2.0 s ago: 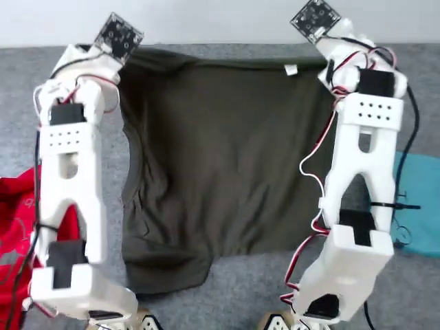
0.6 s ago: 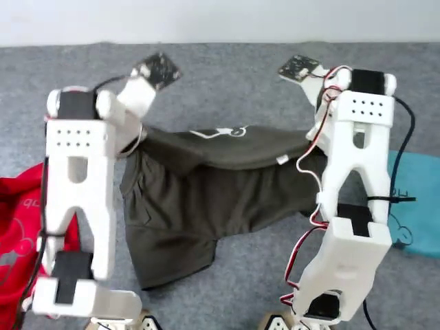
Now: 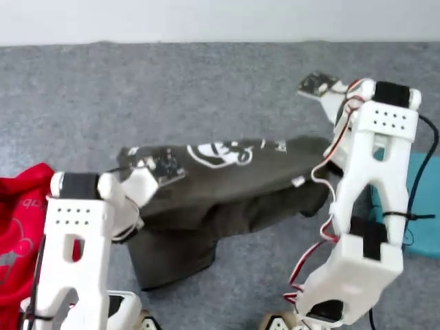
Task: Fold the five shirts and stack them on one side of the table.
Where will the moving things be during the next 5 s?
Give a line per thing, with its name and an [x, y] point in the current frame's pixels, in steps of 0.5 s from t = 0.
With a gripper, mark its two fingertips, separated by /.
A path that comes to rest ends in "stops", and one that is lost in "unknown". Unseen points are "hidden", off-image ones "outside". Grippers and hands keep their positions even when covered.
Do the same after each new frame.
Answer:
left gripper: [125, 232]/[129, 234] [130, 244]/[134, 246] [136, 250]/[139, 253] [134, 243]/[123, 256] [117, 231]/[101, 238] [52, 241]/[39, 243] [8, 270]/[2, 276] [10, 275]/[3, 279] stops
right gripper: [340, 169]/[344, 166] [342, 179]/[345, 177] [343, 182]/[346, 180] [345, 186]/[357, 176] [321, 174]/[336, 162] [250, 180]/[262, 169] [183, 191]/[190, 181] [157, 193]/[162, 186] [153, 197]/[157, 192] [158, 239]/[165, 226] [157, 267]/[165, 252]

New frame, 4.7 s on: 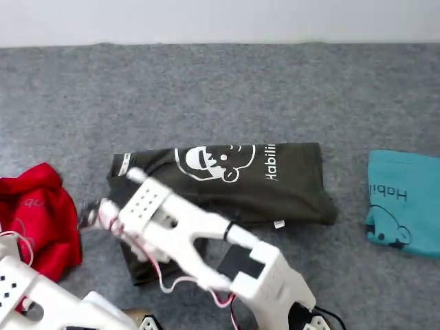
dark olive printed shirt: [210, 202] [211, 202] [211, 201] [213, 198] [218, 190] [222, 185] stops
right gripper: [158, 265]/[167, 247] [157, 268]/[164, 255] [156, 270]/[160, 263] [154, 259]/[157, 255] [154, 225]/[157, 221] [167, 192]/[171, 189] [175, 186]/[178, 182] [179, 198]/[183, 193] [187, 196]/[192, 189] [203, 206]/[210, 198] [231, 180]/[241, 170]

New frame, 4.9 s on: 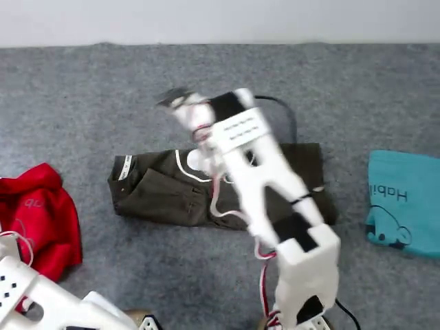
dark olive printed shirt: [223, 186] [223, 186] [223, 186] [224, 186] [225, 187] [218, 186] [197, 185] [175, 184] [171, 184] [168, 184] [168, 184]
right gripper: [222, 181]/[232, 171] [264, 175]/[280, 167] [307, 169]/[329, 164] [309, 174]/[326, 170] [312, 174]/[316, 173] [295, 165]/[299, 163] [238, 174]/[241, 171] [181, 182]/[184, 179] [155, 179]/[159, 175] [134, 175]/[140, 168] [163, 179]/[173, 166]

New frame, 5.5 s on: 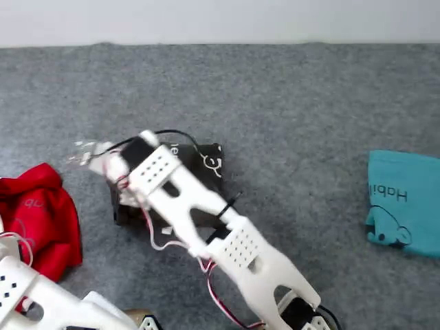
dark olive printed shirt: [167, 186] [167, 186] [166, 190] [166, 193] [166, 195] [166, 195] [166, 195] [166, 195] [166, 195] [177, 200] [252, 190]
right gripper: [142, 208]/[149, 195] [156, 185]/[164, 173] [127, 229]/[132, 219] [132, 229]/[137, 219] [133, 221]/[138, 211] [148, 194]/[157, 184] [176, 194]/[193, 188] [184, 202]/[205, 197] [184, 204]/[200, 200] [206, 211]/[217, 206] [289, 176]/[294, 171]

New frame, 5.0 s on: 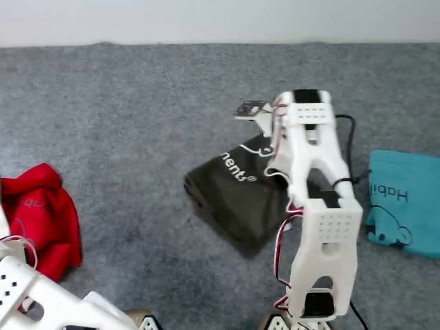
dark olive printed shirt: [252, 190] [253, 181] [253, 181] [253, 181] [254, 180] [255, 180] [255, 181] [253, 181] [250, 183] stops
right gripper: [289, 176]/[294, 171] [291, 164]/[297, 157] [278, 148]/[293, 138] [297, 151]/[317, 148] [296, 157]/[313, 155] [282, 167]/[296, 166] [247, 186]/[262, 183] [222, 195]/[238, 192] [211, 190]/[228, 186] [217, 182]/[235, 179] [248, 170]/[269, 169]

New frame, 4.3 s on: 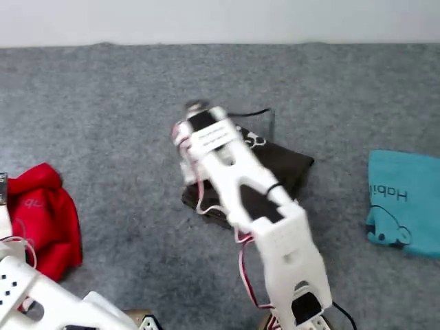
dark olive printed shirt: [247, 184] [247, 184] [247, 184] [247, 183] [247, 183] [247, 182] [250, 182] [278, 183] [356, 167] [379, 178] [401, 188]
right gripper: [205, 188]/[221, 183] [236, 175]/[255, 173] [266, 162]/[290, 163] [281, 157]/[307, 160] [274, 165]/[298, 168] [266, 172]/[290, 175] [270, 176]/[278, 177] [305, 166]/[311, 166] [368, 155]/[373, 154] [397, 163]/[402, 162] [425, 171]/[430, 170]

